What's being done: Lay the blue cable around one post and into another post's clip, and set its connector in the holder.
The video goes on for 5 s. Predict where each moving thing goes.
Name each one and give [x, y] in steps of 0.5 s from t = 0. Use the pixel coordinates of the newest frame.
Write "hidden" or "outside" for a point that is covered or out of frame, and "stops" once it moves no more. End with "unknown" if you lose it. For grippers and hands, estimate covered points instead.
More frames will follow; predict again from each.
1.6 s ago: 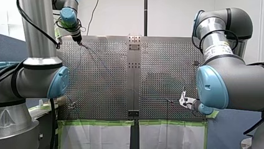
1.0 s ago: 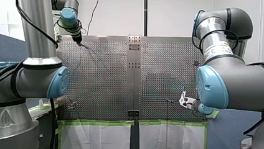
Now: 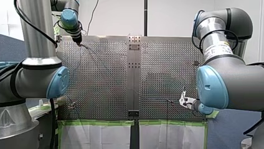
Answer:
robot's left gripper: [79, 41] [79, 42] [80, 42] [80, 42] [80, 42] [91, 49] [96, 65] [100, 76] [105, 83] [112, 84] [124, 82]

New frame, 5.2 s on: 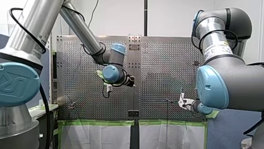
robot's left gripper: [133, 82] [145, 82] [156, 79] [158, 86] [158, 87] [159, 93] [155, 93] [156, 93] [160, 103] [163, 104] [162, 100]

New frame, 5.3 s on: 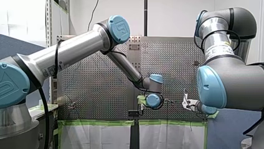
robot's left gripper: [161, 99] [160, 96] [158, 95] [155, 96] [154, 98] [157, 98] [156, 102] stops
robot's right gripper: [192, 104] [192, 105] [192, 104] [192, 105] [191, 106] [193, 106] [194, 103] [195, 102] [195, 101] [195, 103] [199, 103]

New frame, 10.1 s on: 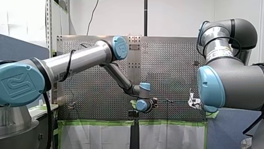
robot's left gripper: [156, 103] [159, 104] [160, 102] [162, 100] [163, 101] [162, 101] [162, 101] [162, 101] [157, 94] [152, 84] [148, 80]

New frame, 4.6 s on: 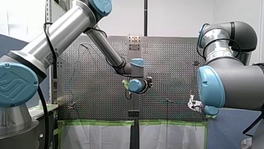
robot's left gripper: [151, 83] [147, 79] [139, 76] [127, 71] [115, 66] [100, 64] [96, 60] [91, 51] [84, 53] [82, 51] [80, 51]

